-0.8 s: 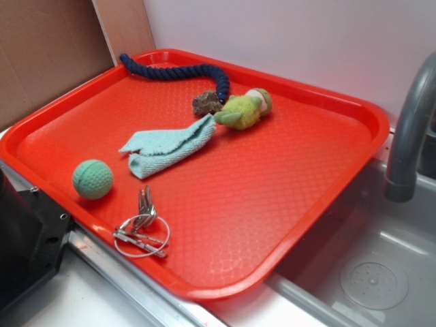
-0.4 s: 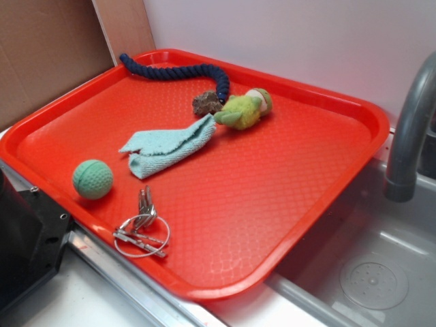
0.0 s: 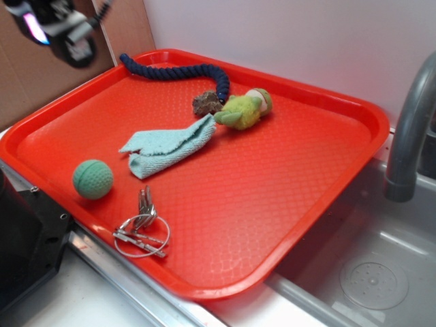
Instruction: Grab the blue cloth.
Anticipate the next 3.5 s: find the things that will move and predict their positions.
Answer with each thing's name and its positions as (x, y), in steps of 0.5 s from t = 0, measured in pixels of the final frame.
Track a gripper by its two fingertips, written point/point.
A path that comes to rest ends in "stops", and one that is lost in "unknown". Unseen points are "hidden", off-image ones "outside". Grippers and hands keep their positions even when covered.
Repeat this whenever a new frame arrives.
light blue cloth: (167, 146) (167, 146) (167, 146) (161, 145) (156, 144) (130, 113) (77, 15) (59, 5)
black robot gripper: (41, 44)/(83, 66) (136, 103)/(177, 133) (172, 134)/(208, 169) (165, 138)/(194, 165) (159, 143)/(180, 161) (134, 110)/(151, 121) (97, 1)/(118, 3) outside

